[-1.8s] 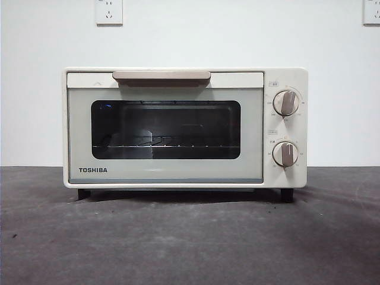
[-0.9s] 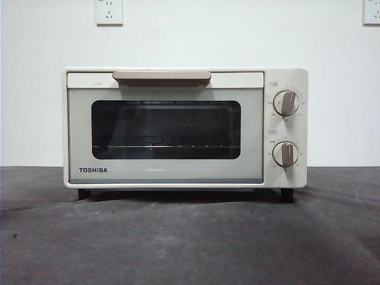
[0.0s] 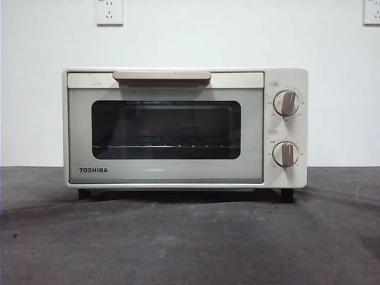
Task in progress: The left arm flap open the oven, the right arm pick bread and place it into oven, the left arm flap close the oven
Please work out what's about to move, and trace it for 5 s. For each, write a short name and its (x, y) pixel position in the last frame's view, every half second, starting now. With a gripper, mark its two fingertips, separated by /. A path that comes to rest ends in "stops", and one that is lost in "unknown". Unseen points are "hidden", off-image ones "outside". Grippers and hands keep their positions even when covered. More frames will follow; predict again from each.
golden bread: hidden hidden hidden hidden hidden hidden hidden (377, 86) (378, 44) (379, 21) (379, 21)
left gripper: outside outside (47, 19)/(50, 16) (46, 23)/(48, 19) (47, 21)/(49, 17) (47, 21)/(50, 17) (47, 21)/(50, 17) outside outside (156, 63)/(160, 59) (154, 79)/(158, 76)
right gripper: outside outside outside outside (371, 113)/(379, 119) (378, 188)/(379, 185) outside outside outside outside outside

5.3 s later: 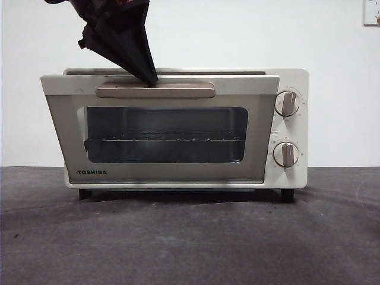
oven door with glass window: (163, 128) (160, 155) (158, 188) (157, 200) stops
golden bread: (379, 21) (379, 21) (379, 21) (365, 12) (239, 66) (194, 109) (200, 121) (201, 128) (199, 136) stops
left gripper: (152, 85)/(157, 81) (149, 118)/(155, 113) (144, 139)/(151, 135) (97, 25)/(104, 19) outside outside outside outside outside outside outside
right gripper: outside outside outside outside (212, 52)/(256, 69) (185, 91)/(214, 108) (191, 108)/(217, 121) (186, 117)/(220, 130) (178, 103)/(228, 121) (198, 67)/(255, 84) (291, 0)/(338, 5)

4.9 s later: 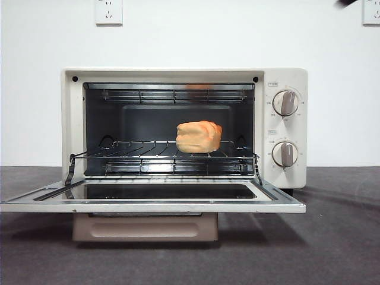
oven door with glass window: (157, 200) (157, 200) (157, 200) (157, 200) (157, 199) (156, 189) (160, 148) (165, 131) (166, 128) stops
golden bread: (199, 137) (199, 137) (199, 137) (199, 137) (200, 137) (201, 134) (200, 128) (199, 131) stops
left gripper: outside (10, 115)/(19, 111) (2, 192)/(6, 190) (0, 238)/(3, 236) (2, 240)/(8, 237) (5, 222)/(13, 217) (32, 156)/(37, 151) (72, 79)/(75, 76) (81, 26)/(84, 24) outside outside

